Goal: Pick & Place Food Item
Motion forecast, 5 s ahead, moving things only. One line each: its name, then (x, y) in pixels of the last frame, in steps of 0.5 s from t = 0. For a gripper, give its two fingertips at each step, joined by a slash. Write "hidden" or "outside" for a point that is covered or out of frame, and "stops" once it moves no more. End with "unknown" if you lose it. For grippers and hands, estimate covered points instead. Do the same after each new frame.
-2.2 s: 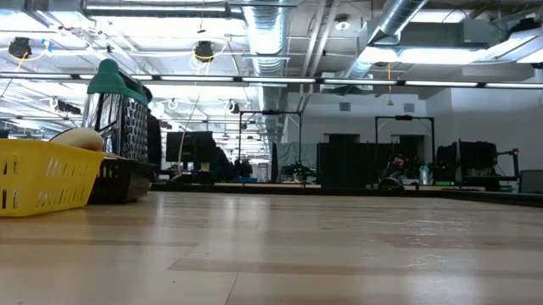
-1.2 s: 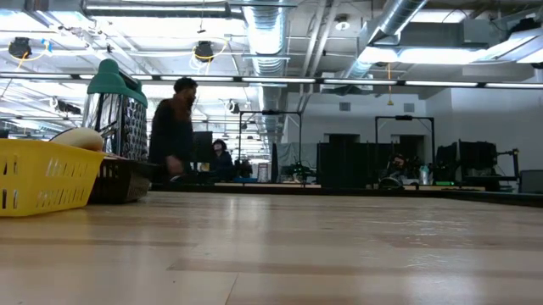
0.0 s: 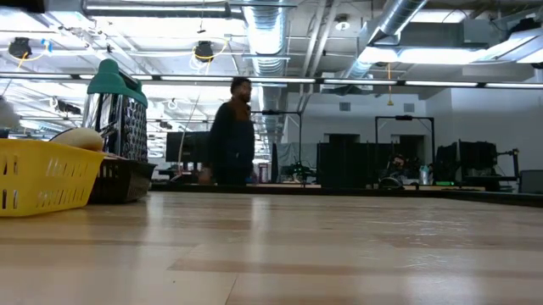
robot's left gripper: outside outside (2, 161)/outside (92, 86)/(94, 69) (204, 11)/outside (217, 2)/outside outside (141, 31)/(133, 20) (138, 69)/(130, 60) (144, 91)/(138, 83) (145, 105)/(139, 98)

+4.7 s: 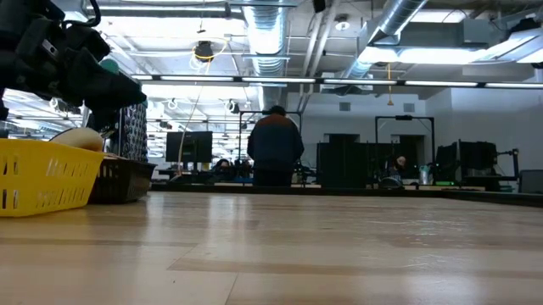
robot's left gripper: (145, 98)/(139, 91) (145, 107)/(139, 100) stops
robot's right gripper: outside outside (421, 20)/(413, 40) (425, 60)/(417, 75) (422, 74)/(416, 87) stops

